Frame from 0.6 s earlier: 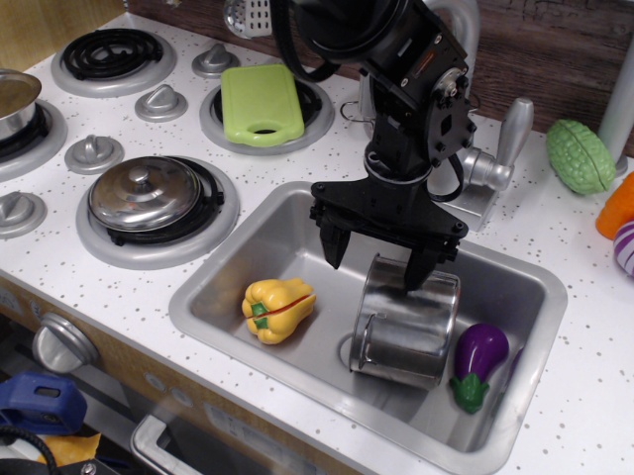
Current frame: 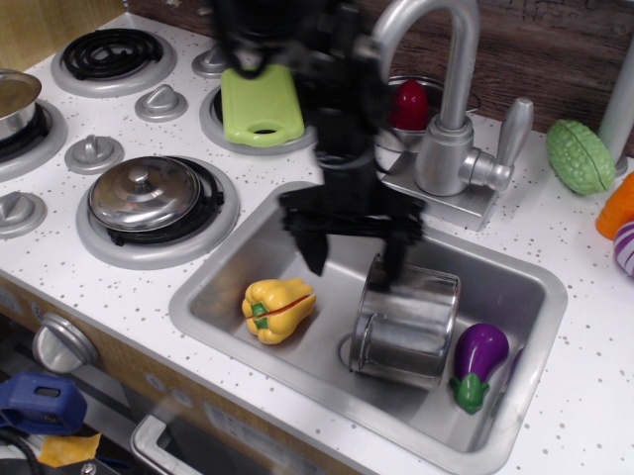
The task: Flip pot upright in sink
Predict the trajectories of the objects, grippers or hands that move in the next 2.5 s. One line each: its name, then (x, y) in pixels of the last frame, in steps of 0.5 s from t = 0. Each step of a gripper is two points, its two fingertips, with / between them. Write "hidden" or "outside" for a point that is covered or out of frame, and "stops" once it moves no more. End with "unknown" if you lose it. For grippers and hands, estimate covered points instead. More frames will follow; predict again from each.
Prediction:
steel pot: (405, 323) (405, 323) (405, 323) (410, 329) (426, 340) (397, 350)
black robot gripper: (317, 274)/(390, 283) (330, 292)/(391, 284) (343, 310)/(391, 285) (382, 310)/(407, 292) (415, 310)/(439, 302) (427, 326)/(451, 326)

